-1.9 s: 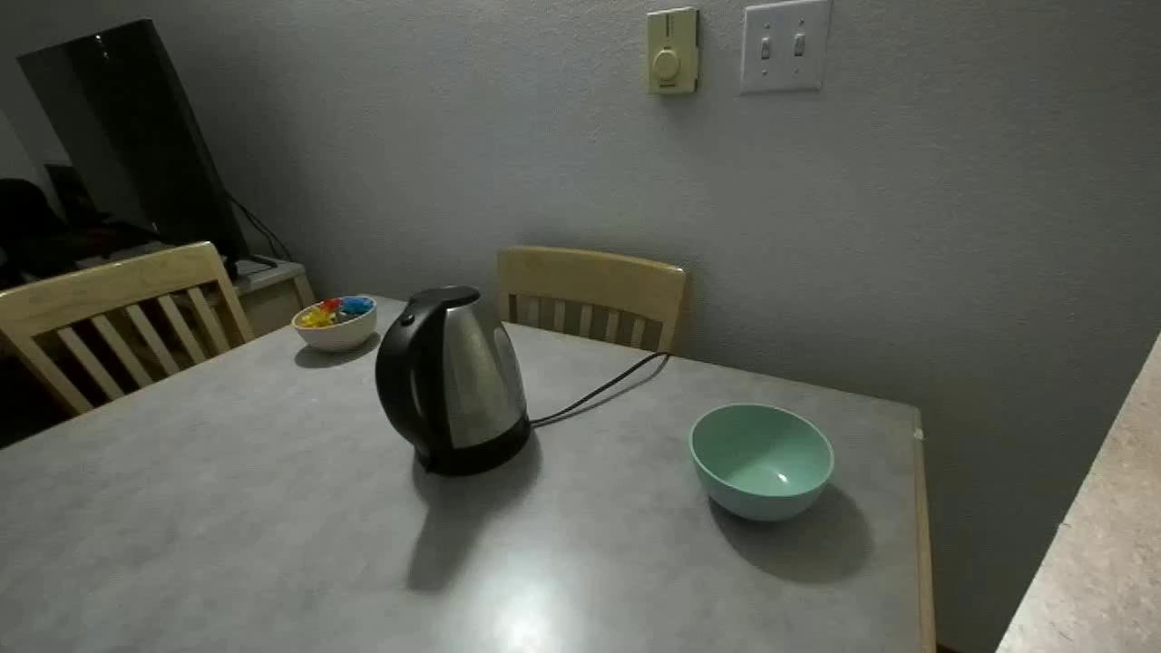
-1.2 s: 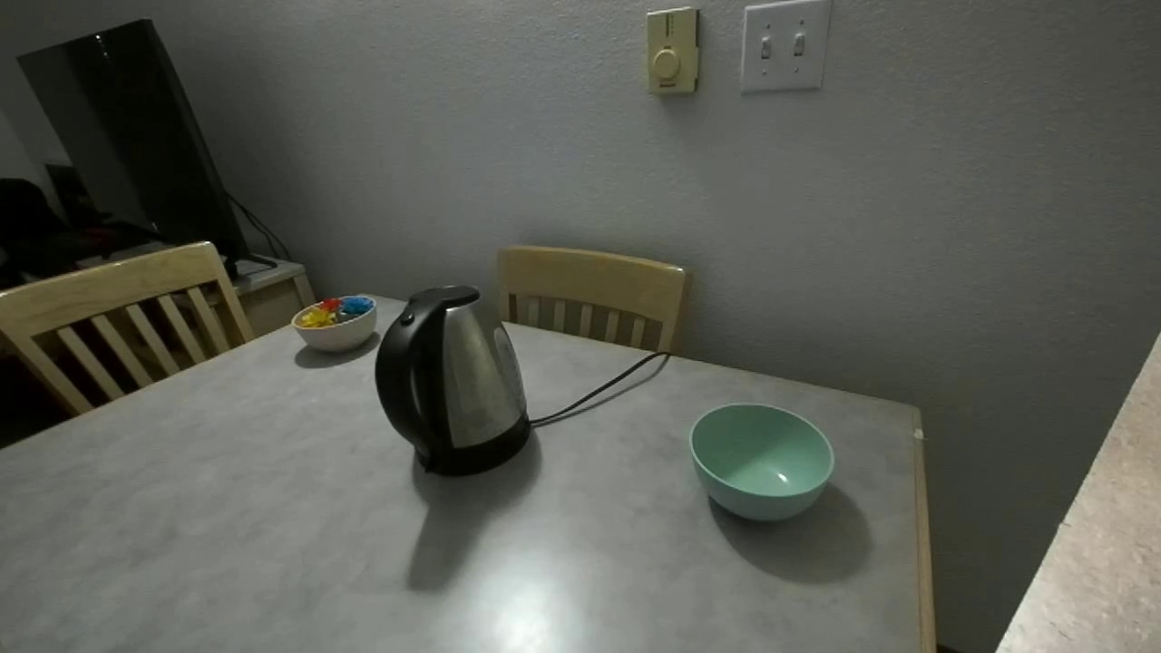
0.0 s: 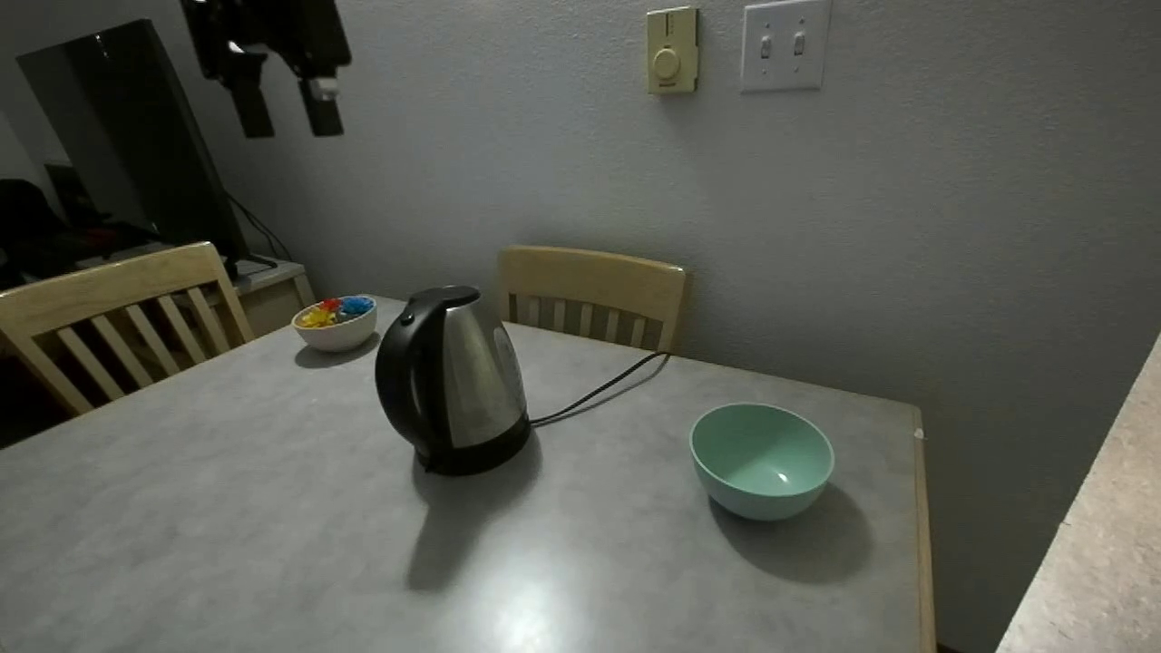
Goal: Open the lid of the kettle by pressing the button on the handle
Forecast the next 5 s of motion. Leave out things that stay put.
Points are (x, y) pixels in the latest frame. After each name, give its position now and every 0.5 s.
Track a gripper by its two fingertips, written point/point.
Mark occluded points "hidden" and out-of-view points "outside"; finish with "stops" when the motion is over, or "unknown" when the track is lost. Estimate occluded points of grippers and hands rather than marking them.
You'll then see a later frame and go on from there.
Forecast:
gripper: (329, 132)/(263, 135) (397, 158)/(326, 159) (385, 182)/(342, 177) (410, 217)/(404, 215) (429, 283)/(428, 283) (402, 302)/(401, 302) (383, 321)/(382, 320) (364, 357)/(364, 356) (374, 314)/(374, 314) (410, 294)/(410, 294) (415, 310)/(414, 310)

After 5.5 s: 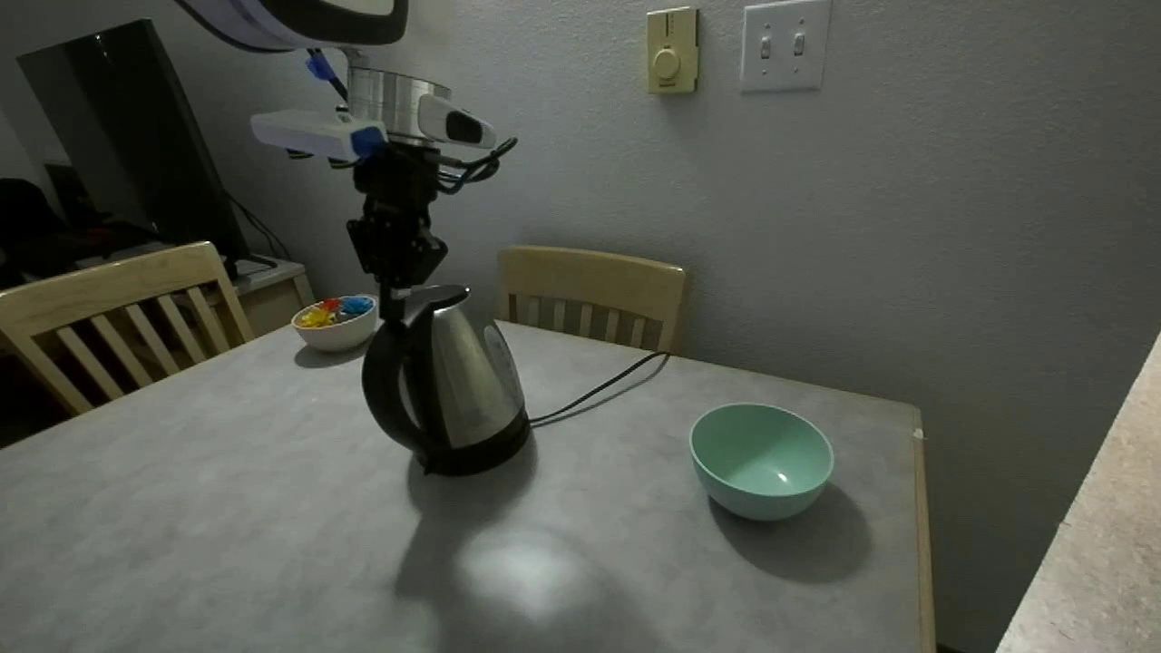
steel kettle with black handle and lid: (446, 383) (443, 383) (444, 382) (450, 381) (450, 381) (450, 381) (450, 381) (452, 378) (457, 363) stops
gripper: (394, 321)/(394, 320) (376, 338)/(375, 337) (405, 315)/(404, 314) (443, 266)/(442, 266) (421, 285)/(421, 285) (400, 311)/(400, 310) (395, 322)/(395, 322) (396, 321)/(396, 320) (417, 333)/(417, 333) (415, 320)/(415, 320) (421, 278)/(421, 278)

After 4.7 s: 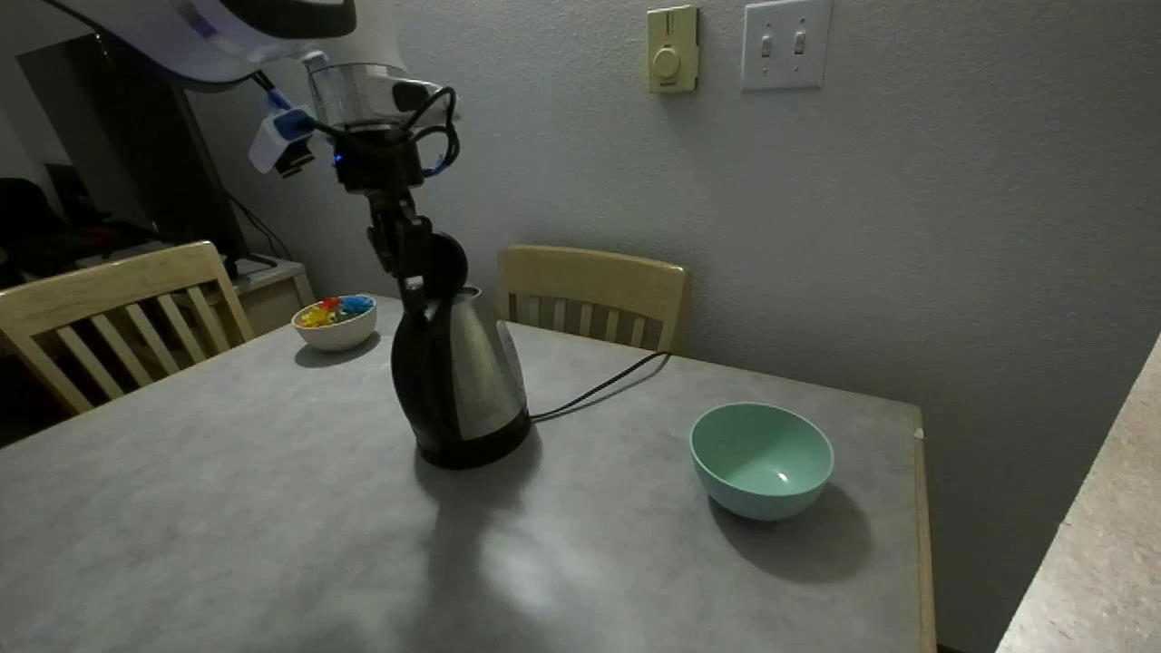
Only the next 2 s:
gripper: (419, 311)/(418, 311) (417, 240)/(417, 240) (410, 210)/(408, 211) (392, 216)/(373, 213) (363, 196)/(332, 188)

